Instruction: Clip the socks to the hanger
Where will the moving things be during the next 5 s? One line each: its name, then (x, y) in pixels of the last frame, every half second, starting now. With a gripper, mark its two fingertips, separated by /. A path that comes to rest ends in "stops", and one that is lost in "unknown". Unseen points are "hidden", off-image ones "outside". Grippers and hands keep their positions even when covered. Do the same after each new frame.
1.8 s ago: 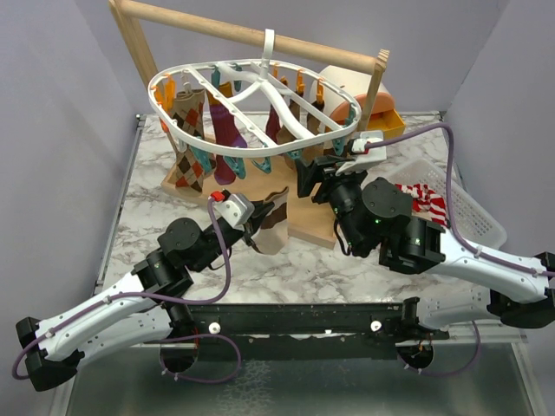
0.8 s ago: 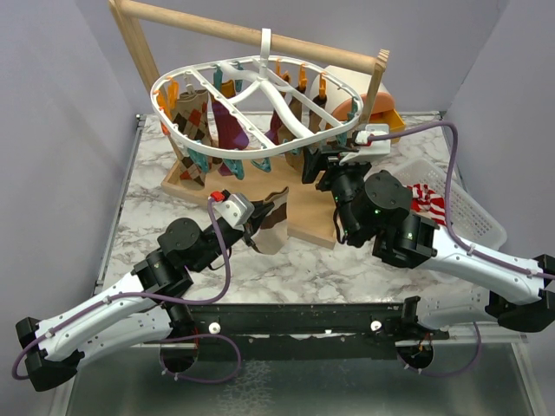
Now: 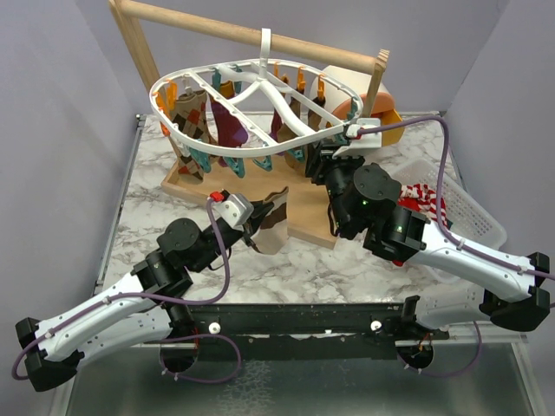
brown and cream striped sock: (272, 222) (275, 222) (278, 222) (278, 221) (278, 219) (287, 217) (295, 210) (303, 204) (304, 205) (302, 205) (303, 211)
robot's left gripper: (273, 202)/(273, 202) (280, 201)/(280, 201) (281, 201)/(281, 202) (280, 201)/(280, 201) (281, 200)/(281, 200) (291, 196)/(291, 196) (299, 178)/(300, 178) (305, 174)/(305, 174) (306, 183)/(306, 183) (299, 182)/(299, 182) (298, 181)/(298, 181)
robot's right gripper: (311, 140)/(326, 140) (315, 140)/(320, 140) (306, 139)/(333, 138) (305, 136)/(328, 136) (310, 134)/(326, 134) (313, 134)/(324, 134) (313, 136)/(323, 136) (309, 141)/(318, 140) (306, 146)/(315, 144) (301, 153)/(309, 150) (302, 156)/(310, 152)

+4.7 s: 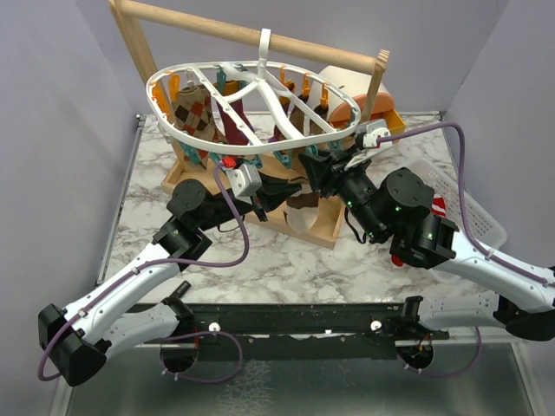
brown and cream striped sock: (302, 205) (302, 211) (300, 211) (300, 215) (299, 219) (301, 217) (301, 213) stops

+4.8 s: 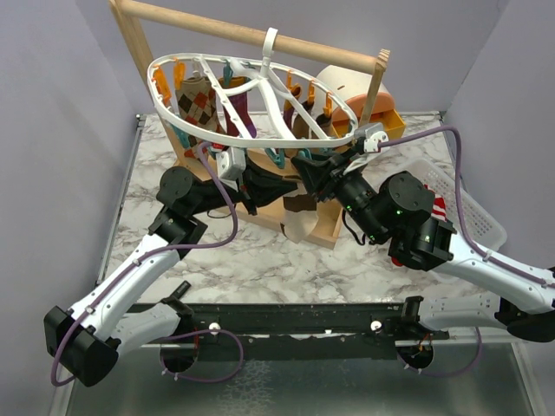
brown and cream striped sock: (300, 209) (300, 213) (300, 216) (298, 215) (298, 214) (295, 212) (293, 216) (291, 220) (285, 222) (277, 228) (274, 232)
robot's left gripper: (296, 182)/(296, 182) (297, 186)/(298, 186) (296, 188)/(296, 188) (295, 186)/(295, 186) (295, 185)/(295, 186) (294, 184)/(294, 184) (292, 187)/(292, 187) (290, 195)/(290, 195) (285, 199)/(285, 199) (278, 204)/(278, 205) (275, 210)/(275, 210)
robot's right gripper: (296, 156)/(304, 153) (296, 156)/(303, 153) (296, 156)/(303, 153) (297, 156)/(305, 152) (297, 158)/(304, 154) (296, 158)/(304, 154) (296, 157)/(304, 153) (297, 159)/(304, 155) (294, 160)/(309, 155) (295, 156)/(317, 150) (291, 152)/(315, 148)

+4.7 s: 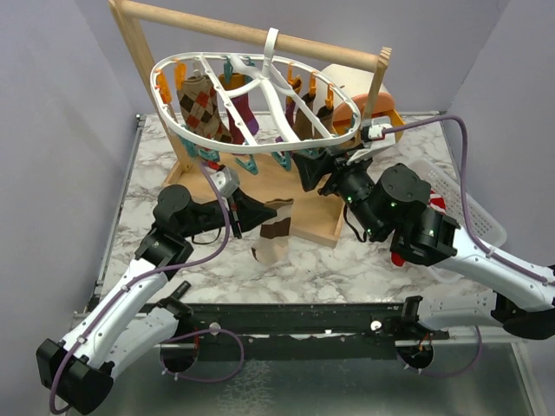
brown and cream striped sock: (274, 232) (274, 232) (273, 231) (274, 230) (275, 229) (277, 225) (277, 225) (277, 225) (279, 222) (290, 209) (298, 206)
robot's left gripper: (276, 210)/(276, 210) (275, 210)/(275, 210) (275, 210)/(275, 210) (275, 210)/(275, 210) (277, 207)/(277, 207) (279, 203)/(279, 203) (279, 203)/(279, 204) (279, 203)/(279, 203) (281, 199)/(281, 199) (289, 186)/(289, 186) (298, 181)/(298, 181)
robot's right gripper: (295, 154)/(318, 148) (289, 151)/(313, 148) (294, 145)/(317, 143) (301, 143)/(313, 142) (305, 142)/(313, 142) (300, 142)/(324, 141) (299, 137)/(322, 137) (306, 137)/(318, 137) (309, 140)/(320, 139) (311, 150)/(320, 149) (306, 154)/(315, 152)

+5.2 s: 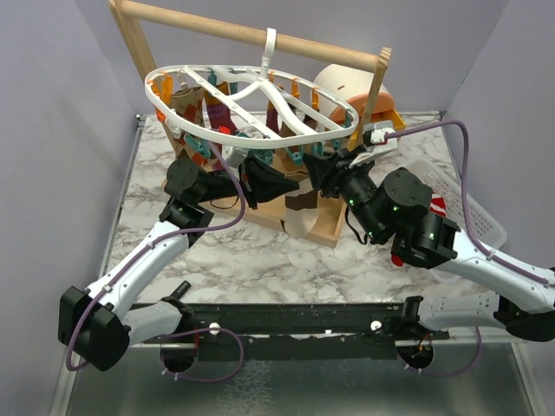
brown and cream striped sock: (301, 205) (301, 206) (301, 208) (302, 212) (303, 215) (300, 220) (297, 227) (295, 232) (293, 236) (291, 235) (295, 223)
robot's left gripper: (299, 182)/(299, 182) (300, 181)/(300, 182) (299, 181)/(299, 181) (299, 186)/(299, 186) (299, 187)/(299, 188) (297, 194)/(297, 195) (296, 206)/(296, 206) (293, 210)/(293, 210) (286, 219)/(286, 220) (283, 212)/(283, 212) (288, 206)/(288, 206)
robot's right gripper: (305, 154)/(313, 152) (303, 155)/(311, 153) (301, 156)/(309, 153) (295, 157)/(303, 154) (289, 160)/(297, 156) (290, 165)/(297, 160) (288, 173)/(294, 168) (290, 182)/(296, 176) stops

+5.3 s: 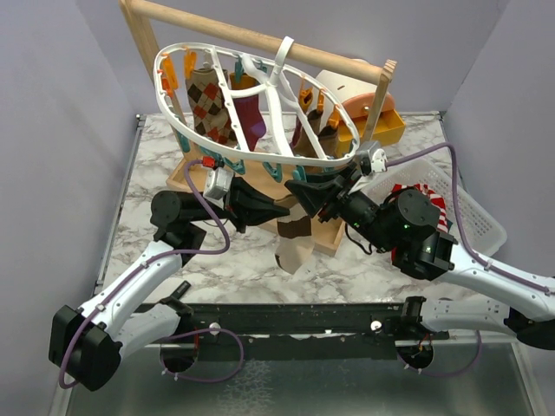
brown and cream striped sock: (295, 234) (295, 227) (293, 230) (293, 229) (288, 231) (285, 234) (282, 235) (277, 239) (272, 241) (270, 239) (269, 237)
robot's left gripper: (289, 208)/(289, 208) (289, 208)/(289, 208) (288, 206)/(288, 206) (288, 206)/(288, 207) (285, 216)/(285, 216) (283, 219)/(283, 219) (282, 218)/(282, 218) (280, 219)/(280, 219) (275, 223)/(275, 223) (272, 220)/(272, 220) (272, 219)/(272, 219)
robot's right gripper: (287, 181)/(293, 176) (286, 181)/(292, 176) (285, 181)/(291, 176) (285, 181)/(291, 176) (297, 183)/(315, 171) (326, 174)/(344, 168) (315, 174)/(331, 169) (291, 186)/(304, 174) (275, 166)/(292, 161) (299, 148)/(318, 150) (314, 145)/(333, 142)

